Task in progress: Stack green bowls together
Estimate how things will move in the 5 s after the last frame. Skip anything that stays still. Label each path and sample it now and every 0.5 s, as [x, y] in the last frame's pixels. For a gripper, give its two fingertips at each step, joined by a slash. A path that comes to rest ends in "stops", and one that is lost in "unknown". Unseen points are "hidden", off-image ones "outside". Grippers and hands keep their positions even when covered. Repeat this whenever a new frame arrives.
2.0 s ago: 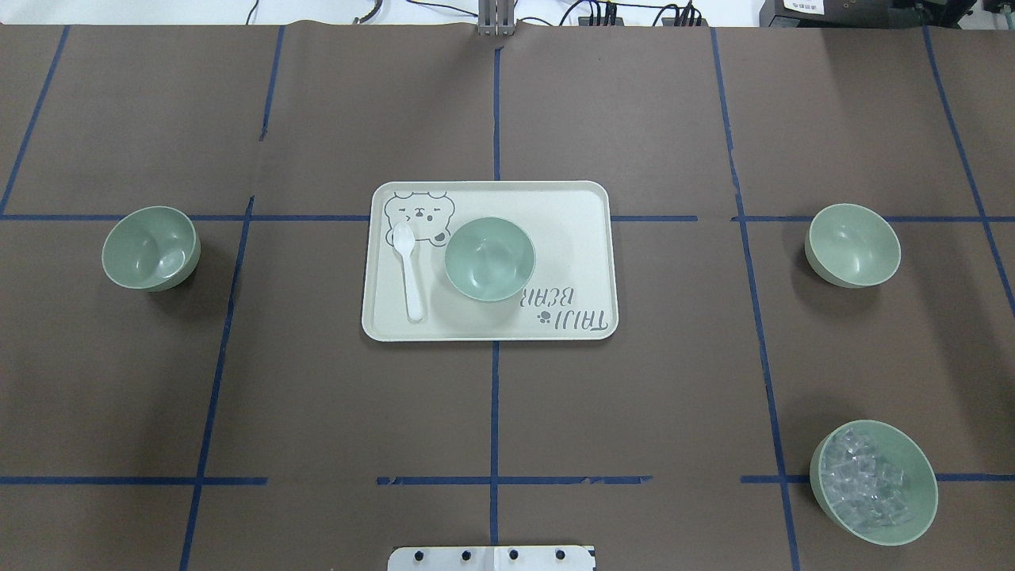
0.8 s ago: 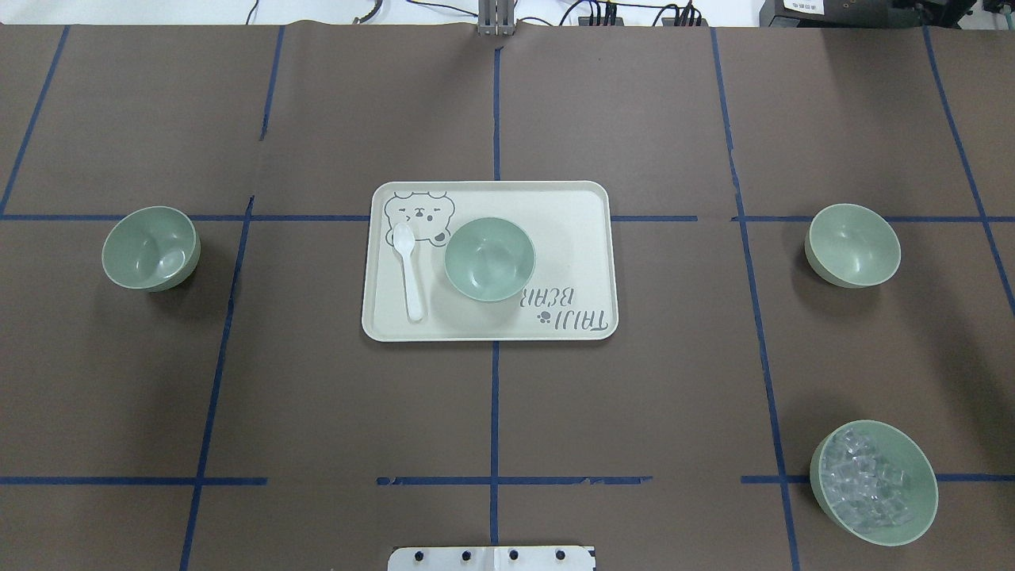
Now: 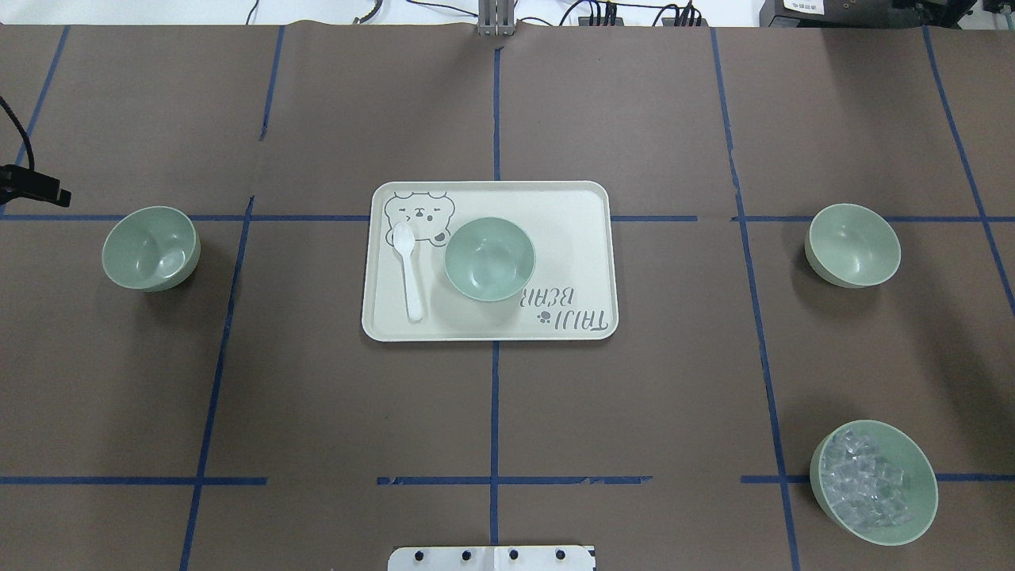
pale green bowl: [151, 249] [151, 249] [151, 249] [160, 252] [208, 213] [351, 172] [463, 208] [498, 236] [486, 246] [480, 254] [482, 260]
robot's left gripper: [8, 194]/[67, 201] [66, 232]/[121, 234] [97, 251]/[134, 250] [120, 254]/[123, 254] [160, 218]/[163, 218] [308, 168]/[311, 168] [429, 212]/[432, 212] [456, 240]/[458, 240] [438, 248]/[441, 248] [440, 259]/[442, 259] [440, 265]/[443, 265]

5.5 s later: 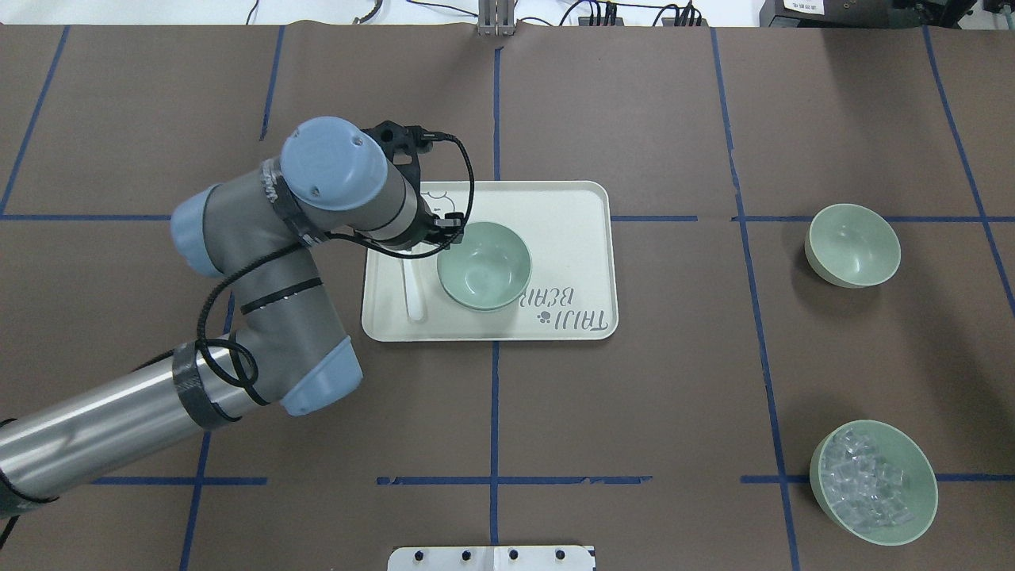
pale green bowl: [852, 246] [852, 246] [852, 246] [852, 246] [851, 246] [841, 245] [755, 213] [639, 204] [522, 239] [479, 260] [481, 264]
robot's left gripper: [410, 244]/[443, 243] [176, 155]/[234, 171] outside outside outside outside outside outside outside stops
robot's right gripper: outside [972, 188]/outside [956, 230]/outside [896, 246]/[951, 238] [867, 246]/[911, 239] [882, 246]/[889, 245] [830, 214]/[833, 214] [683, 199]/[686, 199] [550, 243]/[553, 244] [521, 267]/[524, 267] [527, 265]/[530, 265]

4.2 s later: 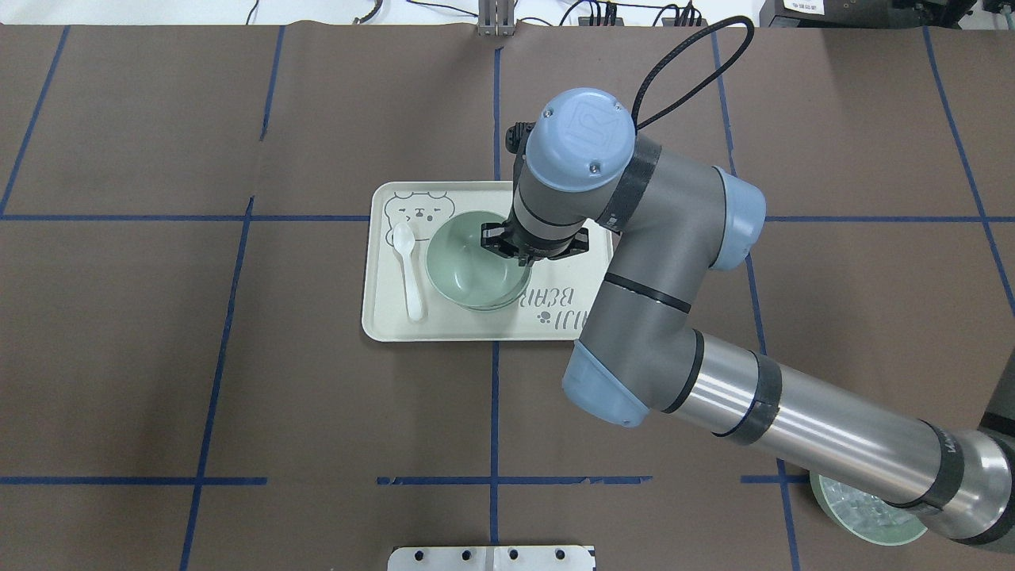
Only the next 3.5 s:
robot's right gripper: [524, 259]/[527, 259] [524, 266]/[527, 266] [528, 264]/[531, 264] [517, 259]/[547, 260] [596, 180]/[657, 178] [884, 121]/[941, 100] outside outside

